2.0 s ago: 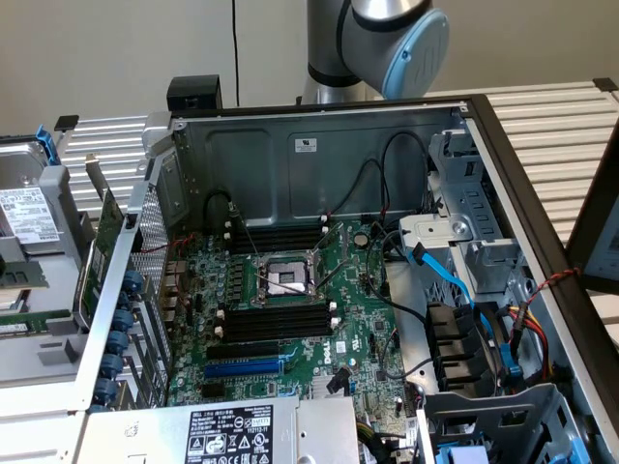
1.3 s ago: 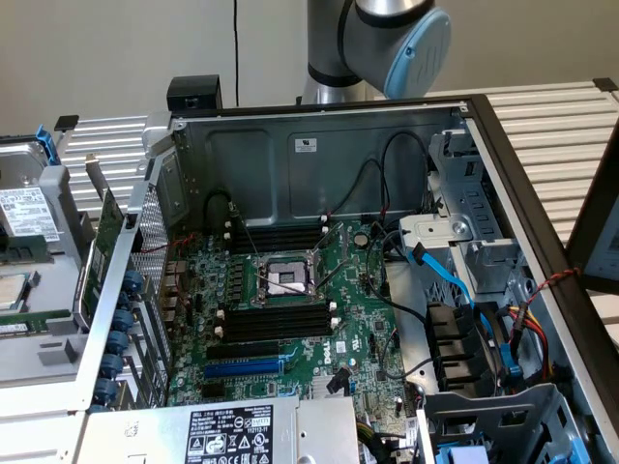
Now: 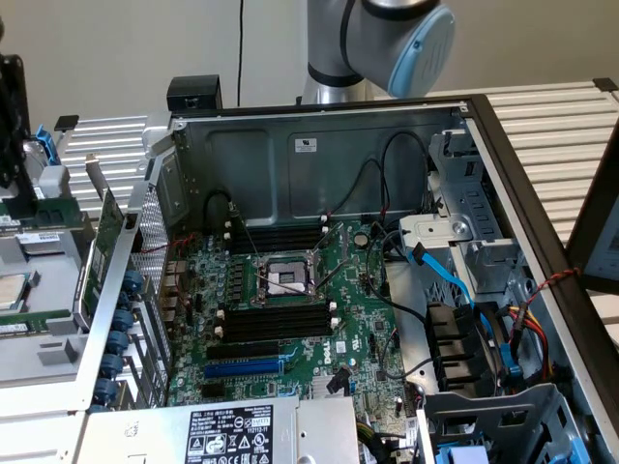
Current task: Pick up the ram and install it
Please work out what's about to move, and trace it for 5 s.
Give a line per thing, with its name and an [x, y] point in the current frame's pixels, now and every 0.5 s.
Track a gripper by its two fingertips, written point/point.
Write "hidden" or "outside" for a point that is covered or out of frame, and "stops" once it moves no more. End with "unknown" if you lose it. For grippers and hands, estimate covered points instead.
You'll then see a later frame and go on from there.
green RAM stick: [12, 217] [23, 201] [39, 189] [57, 179] [82, 177] [106, 174] [131, 172] [156, 170] [180, 168] [202, 165] [220, 161]
black robot gripper: [24, 218]/[27, 211] [35, 202]/[38, 196] [51, 190]/[54, 183] [71, 180]/[73, 173] [96, 178]/[99, 171] [122, 175]/[124, 169] [147, 173]/[149, 166] [172, 171]/[174, 165] [197, 169]/[198, 163] [219, 167]/[220, 160] [237, 163]/[238, 156]

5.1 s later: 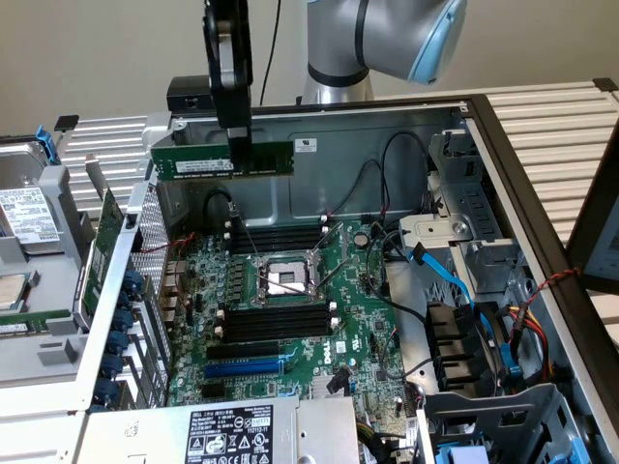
green RAM stick: [223, 160] [234, 156] [240, 148] [251, 143] [265, 139] [269, 140] [274, 141] [275, 147] [275, 155] [275, 163] [274, 171]
black robot gripper: [241, 162]/[242, 156] [251, 158]/[252, 151] [258, 150]/[259, 144] [268, 144]/[269, 139] [282, 140]/[282, 134] [286, 141]/[286, 135] [290, 142]/[290, 136] [291, 149]/[291, 143] [291, 157]/[291, 151] [290, 166]/[290, 160] [290, 173]/[290, 167]

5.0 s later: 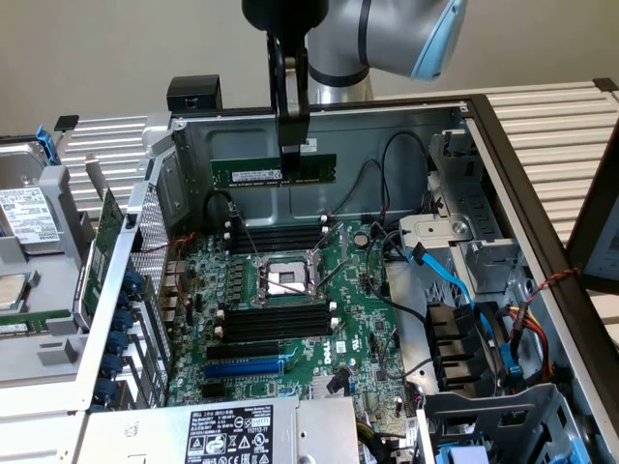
green RAM stick: [274, 171] [274, 177] [273, 183] [273, 190] [272, 197] [272, 203] [271, 210] [271, 216] [271, 223] [272, 229] [272, 236]
black robot gripper: [290, 173]/[290, 167] [290, 179]/[290, 173] [289, 185]/[289, 179] [288, 192]/[288, 187] [287, 199]/[287, 194] [287, 206]/[287, 201] [286, 213]/[286, 207] [285, 220]/[285, 214] [286, 227]/[286, 221] [286, 233]/[286, 227] [287, 240]/[287, 234]

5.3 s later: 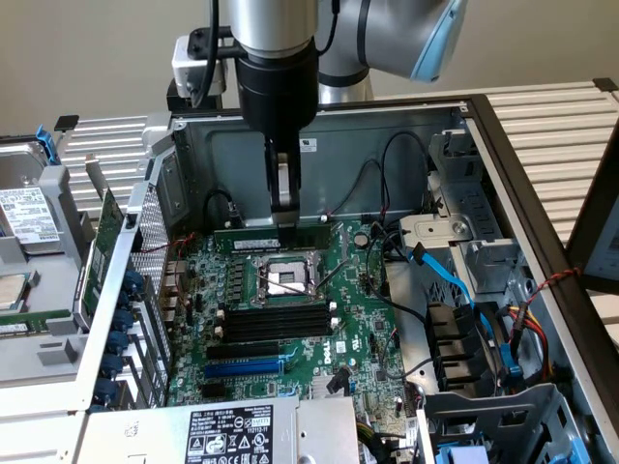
green RAM stick: [273, 240] [273, 247] [274, 254] [274, 261] [275, 268] [275, 275] [276, 280] [276, 288] [277, 296] [277, 300] [277, 303]
black robot gripper: [287, 244]/[287, 238] [288, 250]/[288, 245] [288, 257]/[288, 251] [288, 265]/[288, 259] [288, 272]/[288, 266] [289, 279]/[289, 273] [289, 284]/[289, 278] [290, 292]/[290, 287] [290, 299]/[290, 294] [290, 304]/[290, 298] [290, 307]/[290, 301]

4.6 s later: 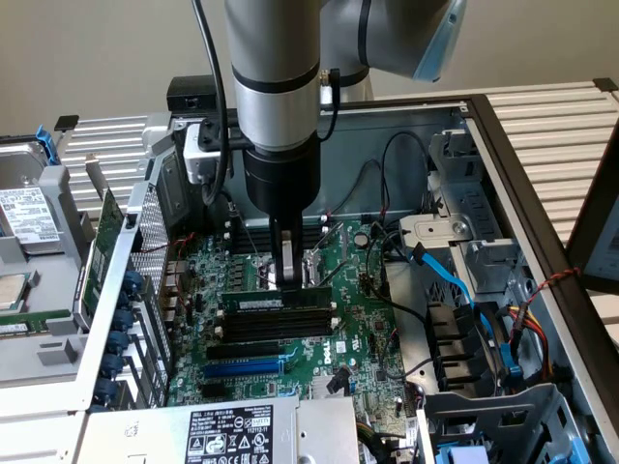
green RAM stick: [277, 301] [277, 304] [276, 307] [276, 309] [276, 310] [276, 311] stops
black robot gripper: [290, 304]/[290, 299] [290, 307]/[290, 301] [290, 310]/[290, 304] [290, 312]/[290, 307] [289, 314]/[289, 308] [289, 315]/[289, 309] stops

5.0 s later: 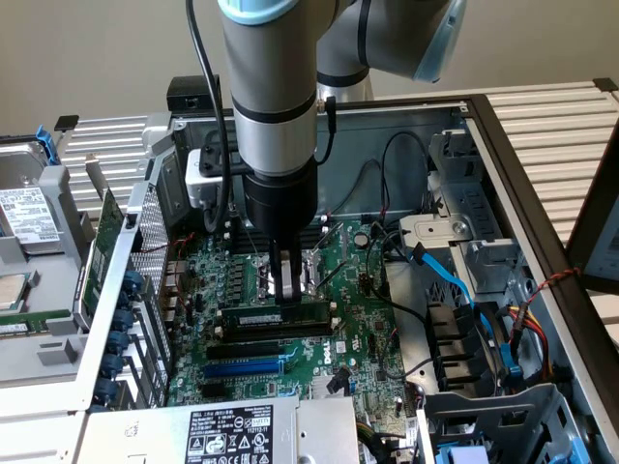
black robot gripper: [289, 319]/[289, 313] [289, 320]/[289, 314] [289, 321]/[289, 316] [288, 322]/[288, 316] [288, 323]/[288, 317] [288, 324]/[288, 318] [287, 326]/[287, 318] [285, 327]/[284, 312] [284, 324]/[283, 308] [283, 320]/[282, 303] [282, 318]/[281, 301]

